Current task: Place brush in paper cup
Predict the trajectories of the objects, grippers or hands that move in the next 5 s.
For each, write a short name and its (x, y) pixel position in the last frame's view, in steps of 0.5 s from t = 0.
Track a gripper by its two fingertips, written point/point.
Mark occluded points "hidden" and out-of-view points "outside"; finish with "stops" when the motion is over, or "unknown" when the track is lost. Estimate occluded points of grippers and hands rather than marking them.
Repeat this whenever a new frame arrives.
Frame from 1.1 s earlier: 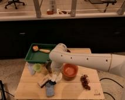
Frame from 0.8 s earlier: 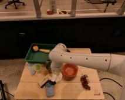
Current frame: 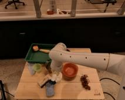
white brush with black bristles: (54, 79) (55, 77) hidden hidden hidden (57, 74) stops
robot's right gripper: (60, 78)/(50, 74) (62, 77)/(48, 73) (63, 77)/(49, 73) (63, 77)/(49, 72) (64, 76)/(50, 72) (64, 76)/(50, 72) (64, 75)/(50, 71) stops

